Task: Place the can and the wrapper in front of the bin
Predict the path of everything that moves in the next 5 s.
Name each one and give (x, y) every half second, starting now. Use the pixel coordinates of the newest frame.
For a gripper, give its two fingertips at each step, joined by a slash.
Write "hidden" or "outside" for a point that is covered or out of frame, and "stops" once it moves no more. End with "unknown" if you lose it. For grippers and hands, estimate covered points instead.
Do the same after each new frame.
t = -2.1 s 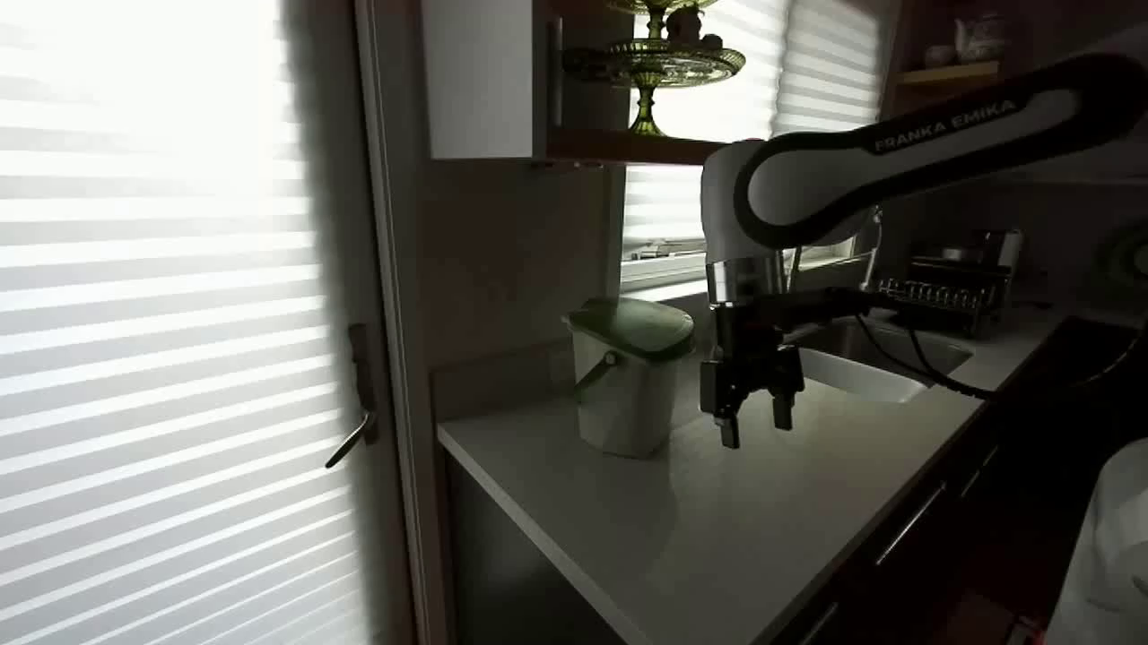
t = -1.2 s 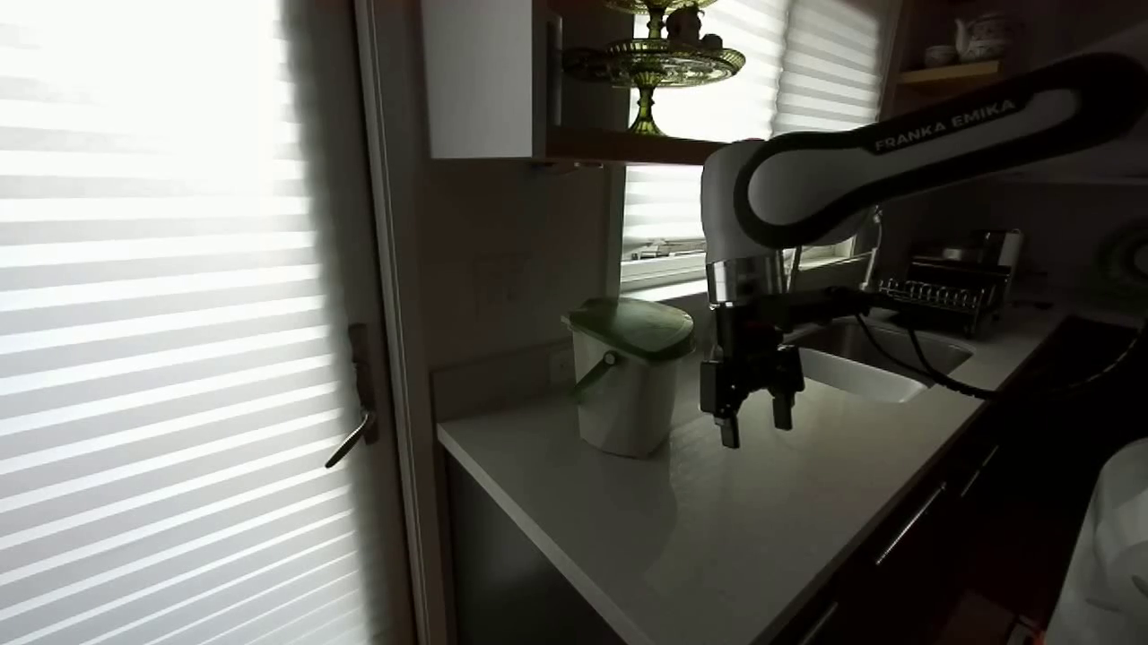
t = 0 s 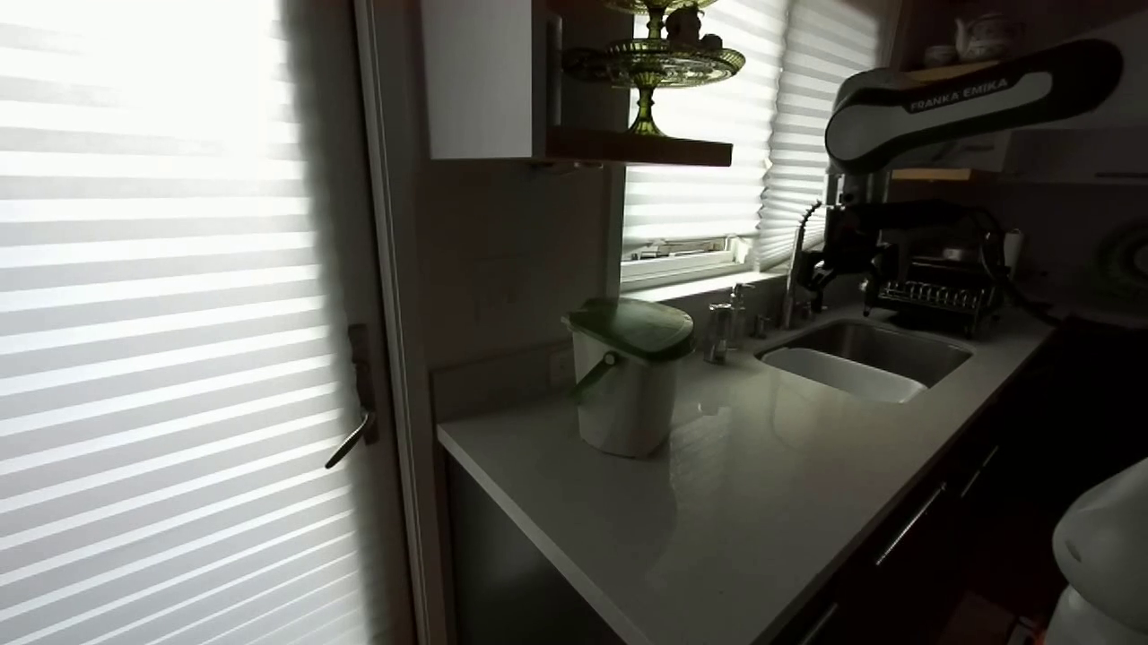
slim silver can: (716, 333) (716, 333) (716, 333) (716, 333) (716, 333) (716, 333) (716, 333) (716, 333) (724, 329) (734, 323) (744, 317)
gripper: (869, 306)/(819, 312) (839, 302)/(799, 304) (827, 296)/(788, 300) (784, 297)/(751, 303) (759, 303)/(728, 308) (747, 307)/(717, 311) (745, 307)/(715, 311) (740, 311)/(708, 312) (731, 311)/(705, 311) (736, 308)/(714, 308) (751, 295)/(732, 298)

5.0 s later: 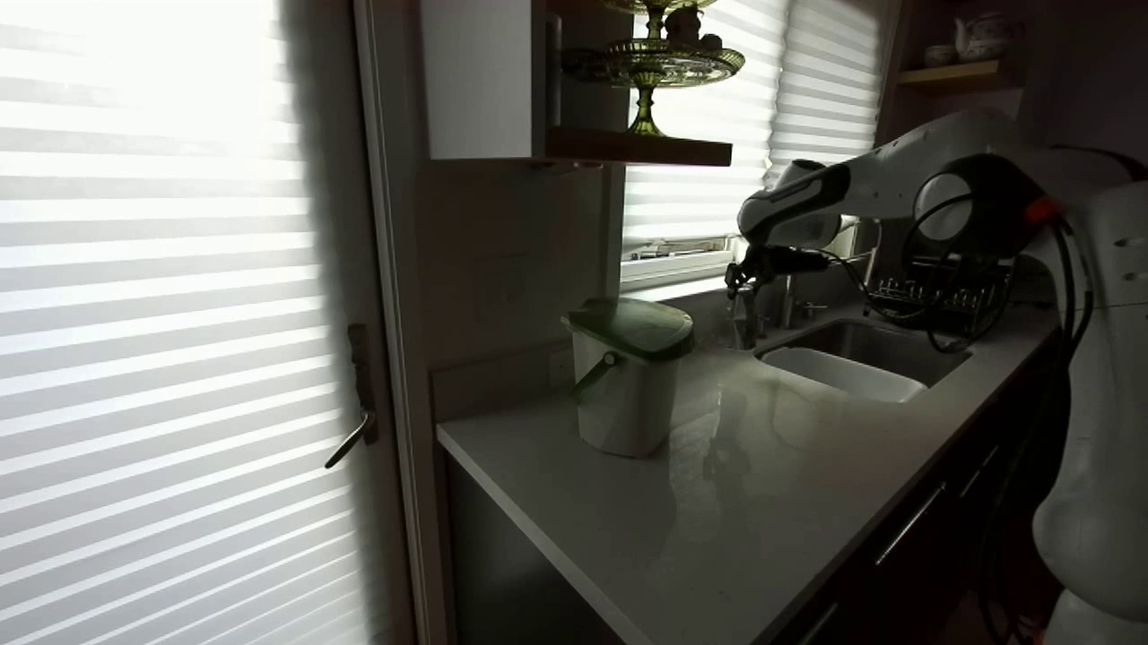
slim silver can: (744, 317) (775, 346) (805, 374) (793, 403) (795, 405) (770, 411) (745, 417) (733, 418) stops
gripper: (751, 295)/(732, 298) (786, 311)/(770, 314) (811, 345)/(796, 347) (799, 371)/(790, 377) (800, 371)/(792, 378) (765, 375)/(760, 384) (738, 380)/(736, 391) (731, 381)/(730, 394) (730, 382)/(728, 394) (736, 374)/(731, 393) (768, 362)/(755, 380)

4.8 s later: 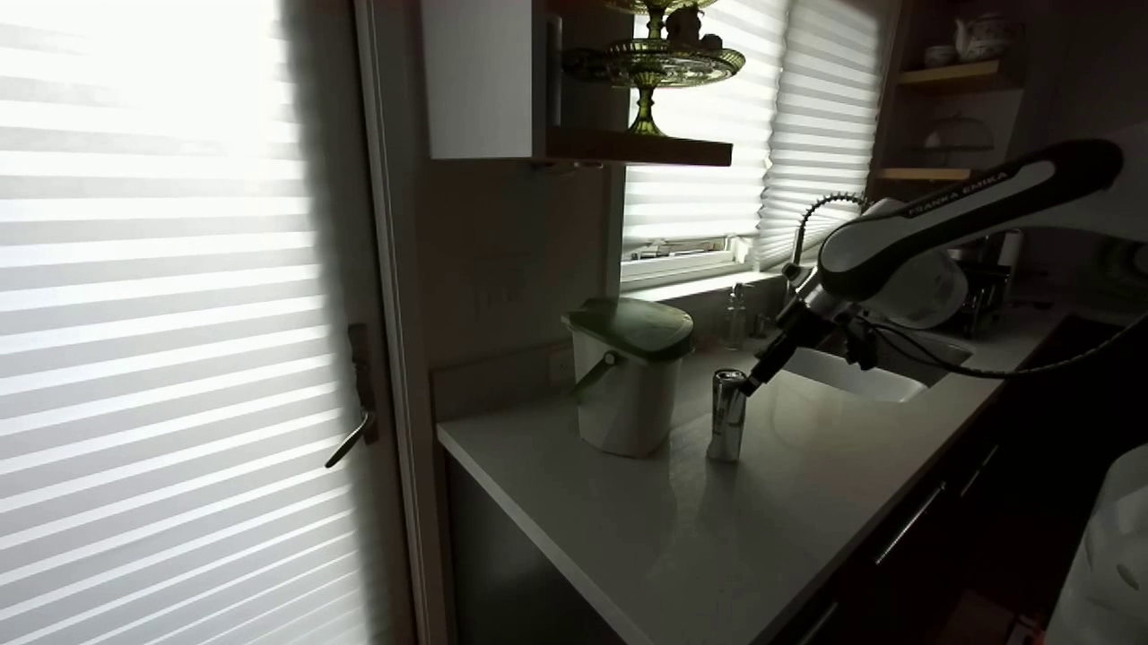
gripper: (755, 375)/(744, 393) (791, 345)/(774, 361) (799, 292)/(775, 303) (777, 287)/(751, 297) (744, 294)/(719, 303) (739, 297)/(715, 306) (736, 303)/(711, 312) (737, 316)/(711, 324) (738, 326)/(713, 333) (728, 338)/(714, 342) (719, 346)/(718, 346)

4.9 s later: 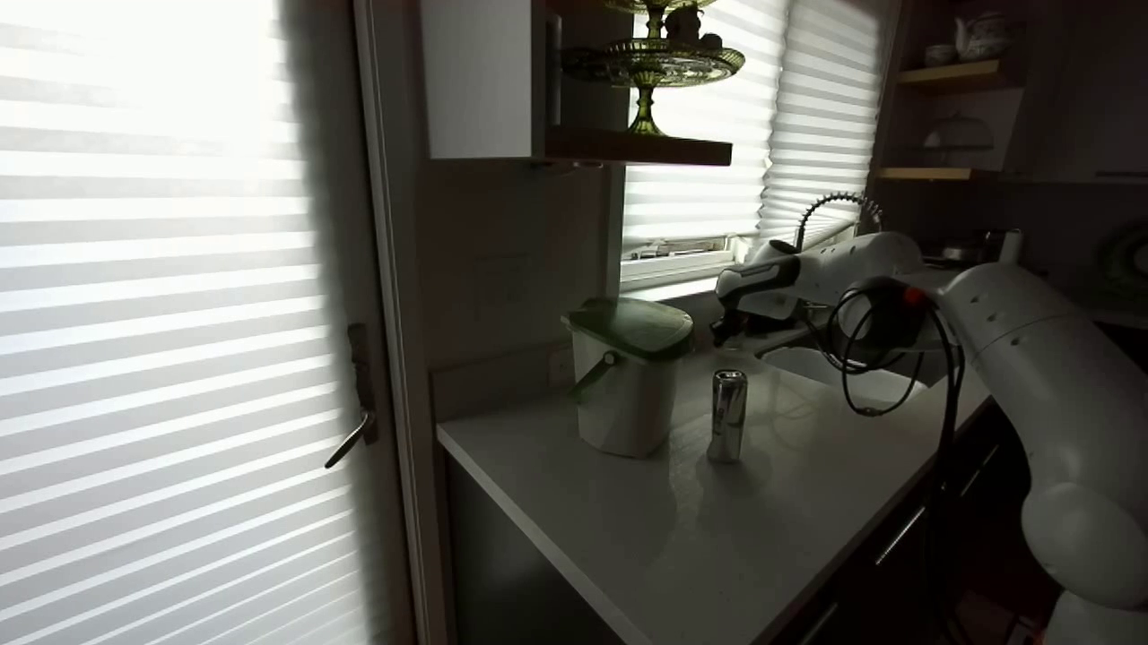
clear wrapper with red print: (728, 351) (757, 343) (787, 335) (803, 353) (810, 389) (817, 425) (811, 440) (799, 445) stops
gripper: (719, 345)/(717, 346) (746, 345)/(746, 345) (800, 326)/(800, 326) (821, 340)/(821, 340) (853, 378)/(853, 378) (846, 424)/(846, 424) (822, 441)/(822, 441) (812, 421)/(823, 428) (791, 353)/(800, 369) (773, 308)/(763, 329) (798, 308)/(781, 334)

